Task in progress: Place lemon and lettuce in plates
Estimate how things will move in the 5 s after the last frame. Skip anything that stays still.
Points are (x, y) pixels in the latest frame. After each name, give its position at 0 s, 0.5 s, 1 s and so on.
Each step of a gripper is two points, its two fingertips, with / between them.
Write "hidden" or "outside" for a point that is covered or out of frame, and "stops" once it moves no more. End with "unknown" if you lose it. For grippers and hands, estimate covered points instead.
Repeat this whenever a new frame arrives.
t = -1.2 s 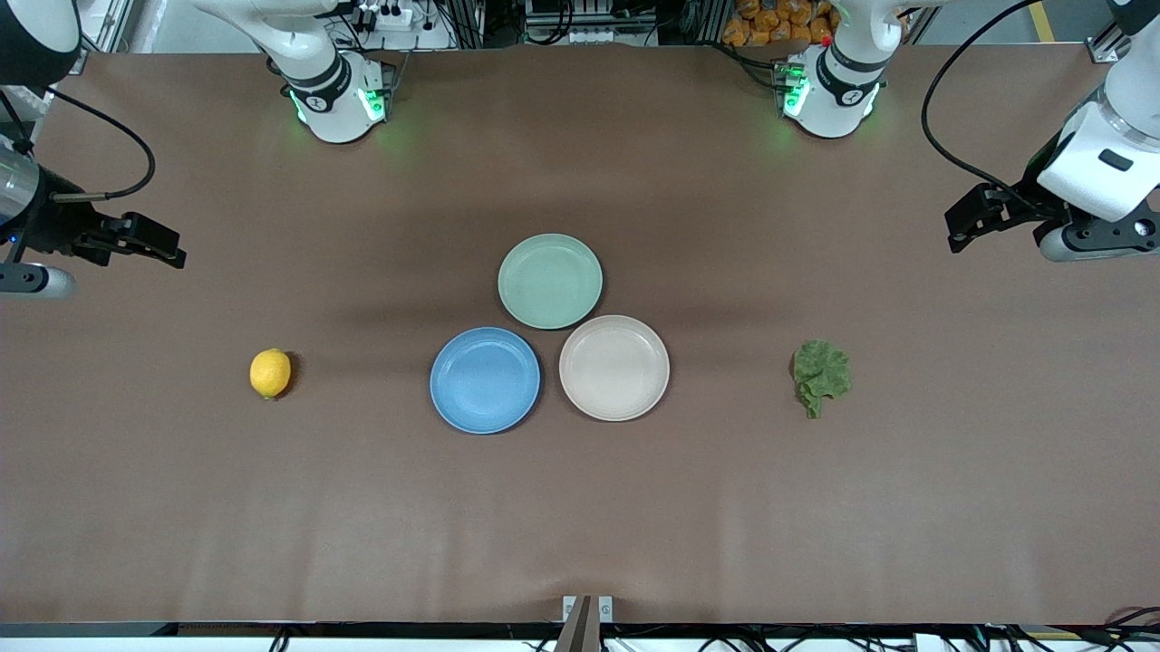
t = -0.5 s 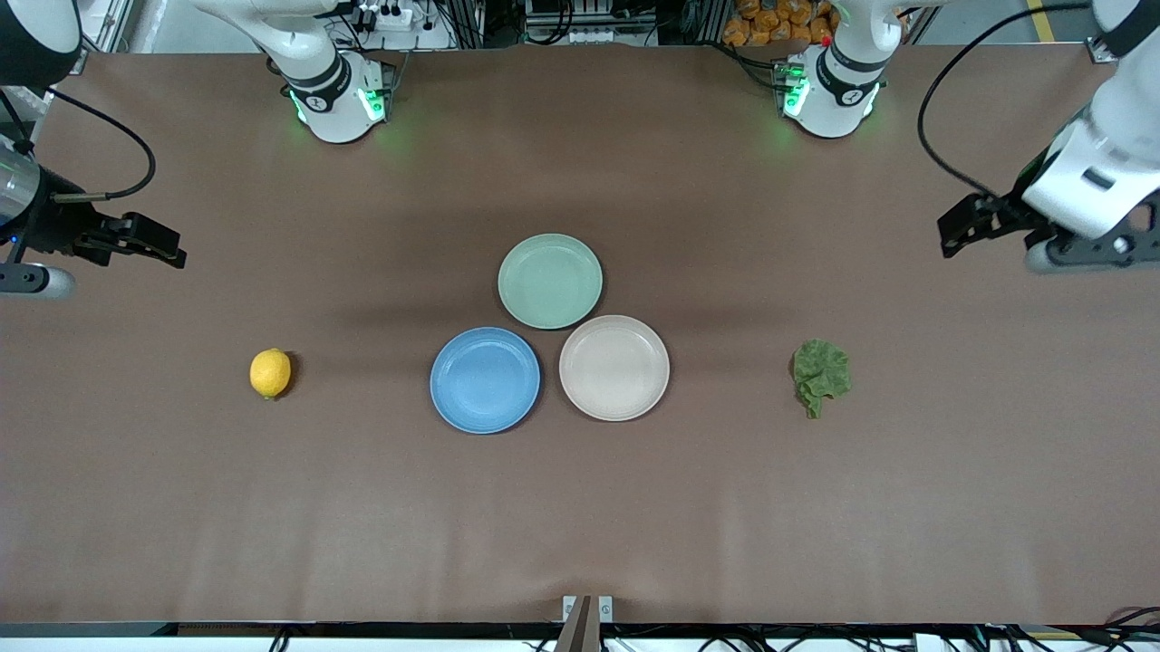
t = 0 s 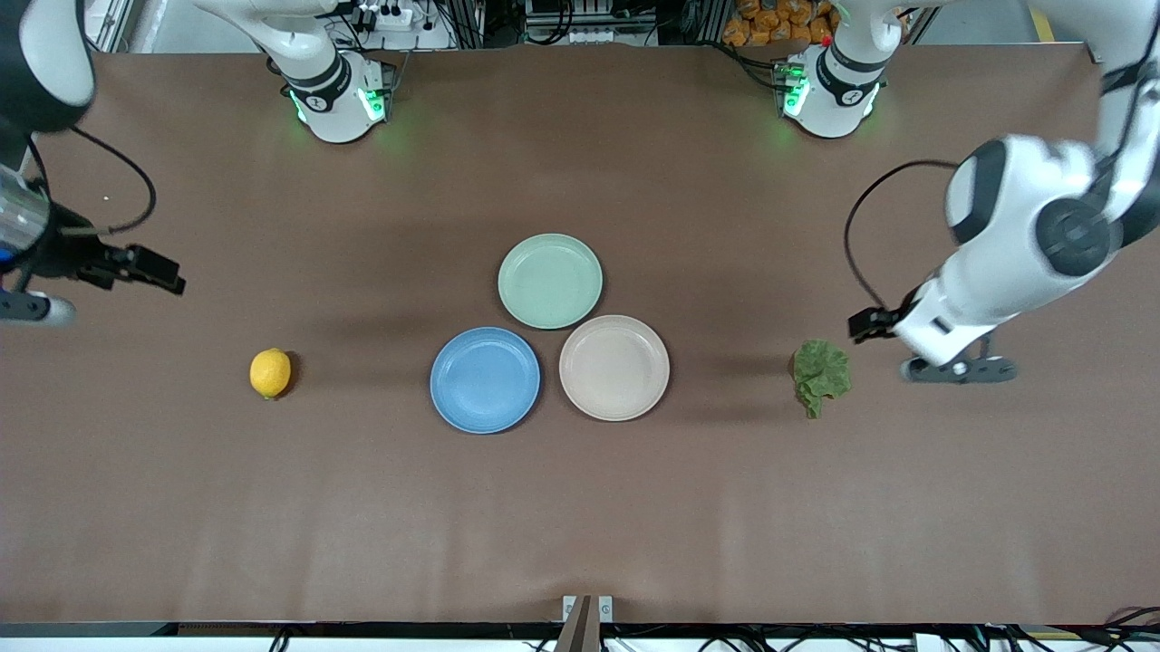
yellow lemon: (270, 373) (270, 373) (270, 373) (270, 373) (270, 373) (315, 374) (404, 373) (466, 372) (475, 375) stops
green lettuce leaf: (821, 375) (821, 375) (822, 375) (826, 377) (805, 373) (765, 357) hidden hidden (620, 348) stops
robot's left gripper: (862, 337)/(922, 336) (815, 364)/(866, 365) (798, 385)/(840, 385) (817, 394)/(831, 394) (817, 382)/(818, 382) (692, 346)/(693, 346) (617, 337)/(621, 336) (614, 365)/(653, 357) (727, 349)/(793, 339) (854, 298)/(931, 288) (929, 253)/(1010, 248)
robot's right gripper: (116, 283)/(181, 287) (197, 338)/(250, 342) (226, 359)/(275, 361) (244, 364)/(291, 366) (252, 369)/(283, 368) (294, 368)/(326, 371) (403, 356)/(435, 362) (456, 365)/(487, 369) (453, 369)/(496, 375) (394, 379)/(446, 390) (250, 336)/(314, 341)

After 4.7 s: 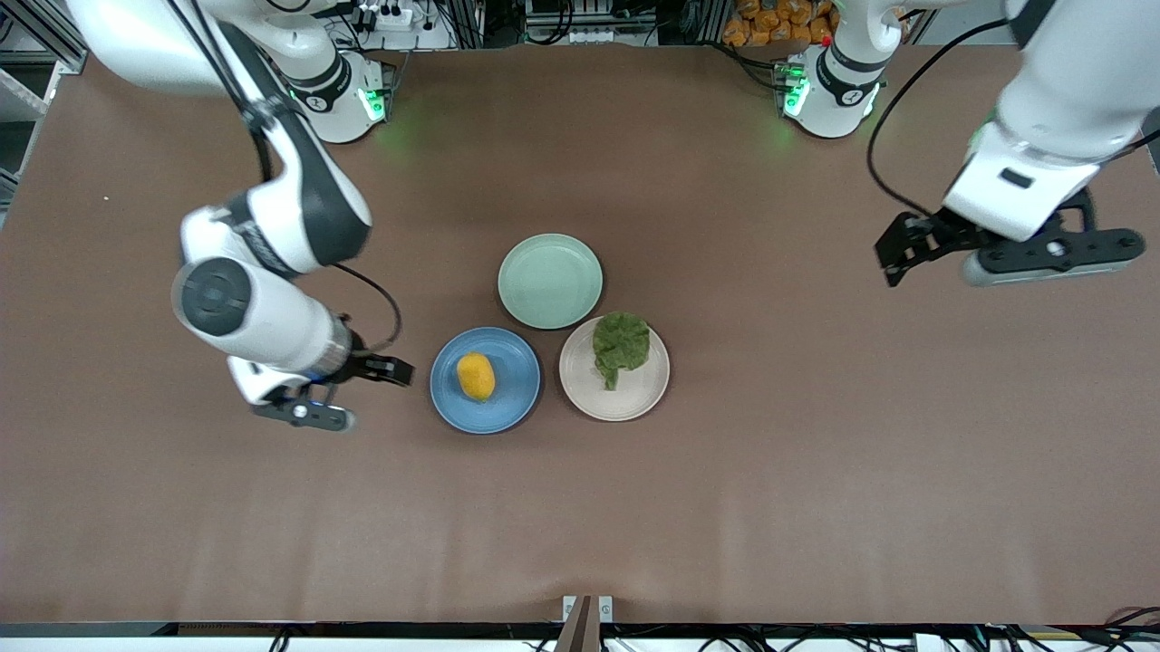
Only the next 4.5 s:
robot's left gripper: (893, 281)/(972, 272) (941, 239)/(1022, 234) (953, 232)/(1034, 227) (951, 231)/(1033, 227) (947, 226)/(1027, 224) (948, 227)/(1029, 227) (949, 234)/(1027, 234) stops
robot's right gripper: (344, 368)/(399, 378) (180, 298)/(250, 302) (128, 267)/(202, 273) (127, 269)/(199, 272) (132, 269)/(203, 272) (129, 269)/(200, 272) (132, 263)/(202, 267) (134, 255)/(204, 259) (134, 256)/(204, 260) (122, 253)/(194, 255)

